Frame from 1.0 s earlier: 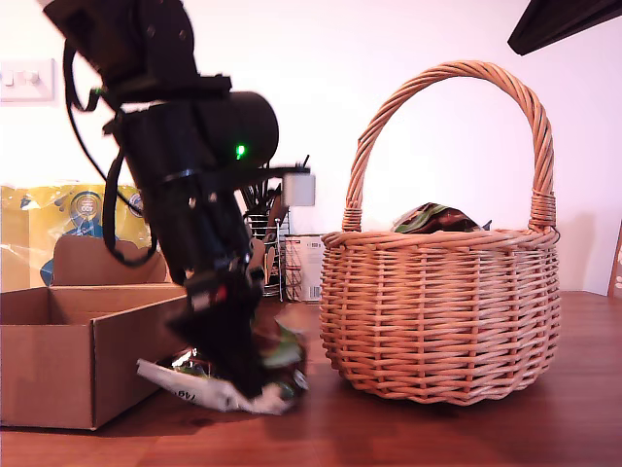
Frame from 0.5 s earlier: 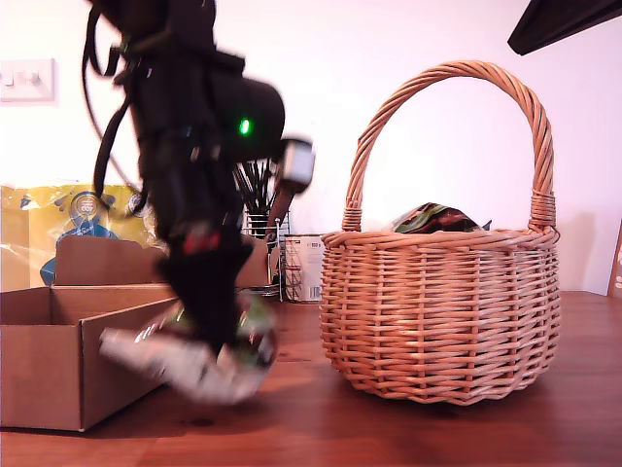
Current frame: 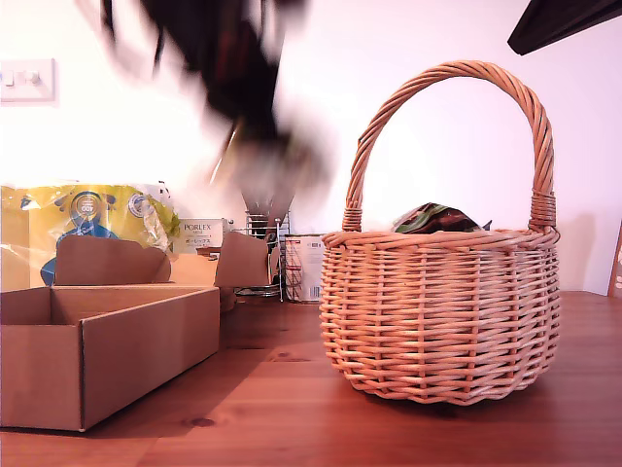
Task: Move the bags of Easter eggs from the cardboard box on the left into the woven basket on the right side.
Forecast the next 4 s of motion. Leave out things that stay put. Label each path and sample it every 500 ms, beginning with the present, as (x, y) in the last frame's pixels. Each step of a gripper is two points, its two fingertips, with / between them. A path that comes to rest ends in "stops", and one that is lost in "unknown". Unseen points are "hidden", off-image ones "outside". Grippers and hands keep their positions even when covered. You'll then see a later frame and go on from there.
green and white Easter egg bag: (265, 161) (333, 190) (400, 219) (441, 238) stops
left gripper: (262, 154)/(281, 145) (334, 194)/(351, 184) (405, 234)/(421, 223) (448, 259)/(466, 247) (433, 234)/(461, 219) (414, 128)/(433, 116) outside outside outside
right gripper: (509, 43)/(520, 54) (523, 33)/(534, 44) (536, 23)/(548, 34) (544, 17)/(557, 28) (543, 15)/(555, 27) (538, 10)/(549, 21) outside outside outside

